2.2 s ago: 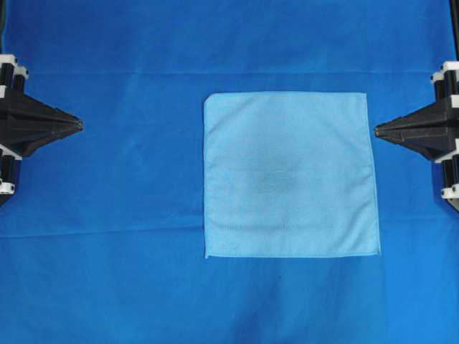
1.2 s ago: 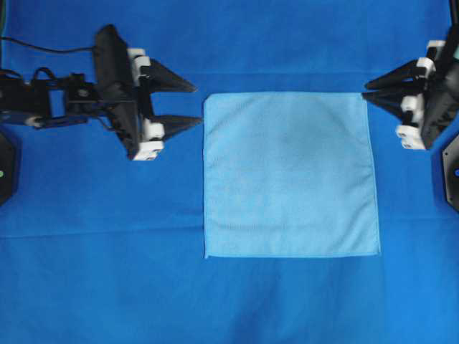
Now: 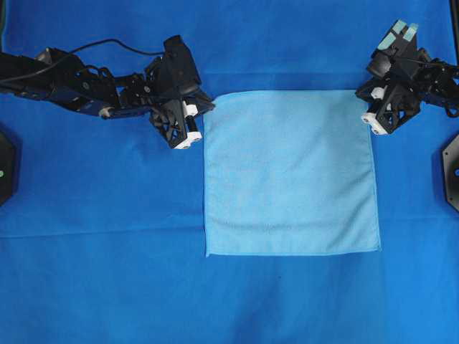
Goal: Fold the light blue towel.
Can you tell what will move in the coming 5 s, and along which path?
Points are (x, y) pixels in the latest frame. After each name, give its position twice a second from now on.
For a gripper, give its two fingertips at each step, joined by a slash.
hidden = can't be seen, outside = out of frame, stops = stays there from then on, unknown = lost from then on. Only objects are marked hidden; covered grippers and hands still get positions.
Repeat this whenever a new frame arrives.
light blue towel: (290, 173) (291, 171) (291, 170) (291, 182) (291, 197) (291, 212) (291, 215) (291, 216) (291, 214) stops
robot's left gripper: (213, 105)/(214, 108) (218, 95)/(219, 98) (220, 103)/(221, 106) (212, 177)/(212, 180) (211, 227)/(211, 231) (214, 247)/(213, 251) (216, 236)/(214, 251) (216, 217)/(209, 256) (217, 169)/(218, 204) (218, 163)/(220, 197) (215, 179)/(215, 183)
robot's right gripper: (356, 96)/(363, 86) (358, 92)/(365, 82) (363, 94)/(370, 84) (366, 163)/(370, 151) (374, 218)/(376, 206) (370, 247)/(371, 234) (368, 251)/(370, 230) (370, 232)/(374, 194) (362, 188)/(374, 153) (358, 189)/(370, 156) (360, 180)/(364, 168)

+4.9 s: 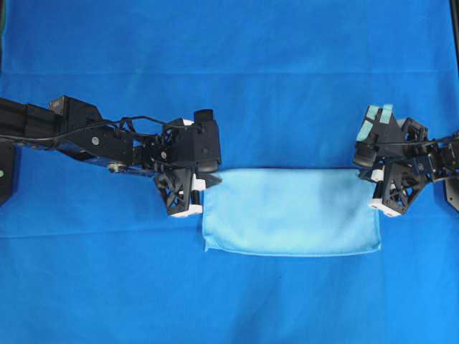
light blue towel: (291, 211) (287, 207) (293, 183) (299, 164) (299, 160) (300, 145) (292, 143) (310, 146) (347, 150) (320, 151) (273, 151)
robot's left gripper: (215, 173)/(216, 183) (214, 178)/(215, 181) (212, 164)/(212, 167) (215, 149)/(215, 153) (216, 154)/(216, 158) (244, 196)/(243, 200) (276, 211)/(276, 215) (304, 215)/(304, 219) (357, 224)/(357, 228) (321, 223)/(321, 227) (254, 219)/(254, 222)
robot's right gripper: (360, 180)/(364, 168) (358, 178)/(362, 165) (373, 156)/(377, 143) (383, 154)/(387, 140) (378, 146)/(383, 132) (350, 83)/(358, 70) (310, 55)/(318, 42) (316, 53)/(324, 40) (366, 54)/(375, 41) (303, 68)/(310, 56) (247, 67)/(252, 54)

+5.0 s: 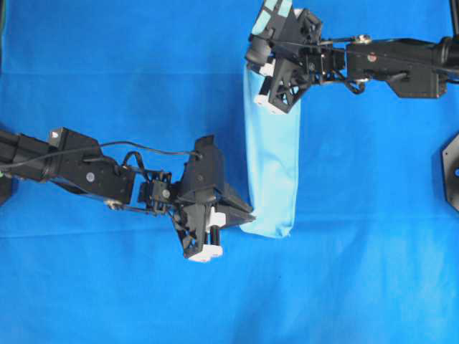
light blue towel: (272, 151) (268, 150) (261, 149) (252, 148) (252, 148) (252, 148) (252, 148) (252, 147) (251, 143) (249, 140) (248, 145)
robot's left gripper: (254, 219)/(254, 222) (251, 215)/(251, 224) (246, 200)/(247, 239) (210, 180)/(207, 223) (181, 132)/(181, 175) (177, 129)/(176, 173) (211, 80)/(219, 119) (225, 55)/(238, 87) (223, 72)/(228, 84) (226, 75)/(228, 79) (234, 61)/(236, 65)
robot's right gripper: (246, 67)/(252, 54) (242, 68)/(247, 56) (239, 81)/(254, 43) (262, 95)/(276, 55) (314, 138)/(320, 95) (324, 144)/(327, 100) (302, 89)/(317, 52) (284, 83)/(300, 51) (283, 81)/(292, 63) (284, 78)/(289, 67) (288, 63)/(294, 51)

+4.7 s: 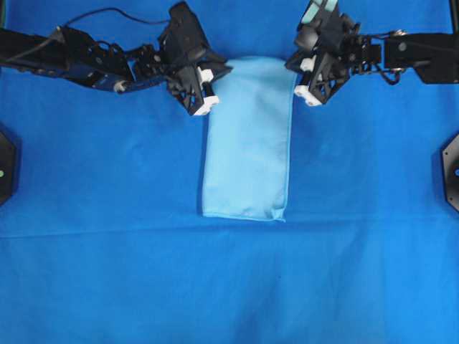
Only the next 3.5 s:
light blue towel: (249, 138) (248, 149) (247, 160) (246, 169) (245, 175) stops
robot's left gripper: (231, 66)/(232, 70) (234, 68)/(236, 72) (222, 111)/(223, 116) (219, 182)/(219, 188) (212, 191)/(212, 197) (213, 182)/(210, 207) (203, 176)/(199, 204) (133, 162)/(128, 192)
robot's right gripper: (285, 70)/(291, 58) (287, 63)/(293, 51) (283, 107)/(287, 93) (284, 171)/(287, 157) (277, 185)/(280, 171) (270, 211)/(275, 172) (282, 202)/(287, 164) (332, 193)/(331, 152)

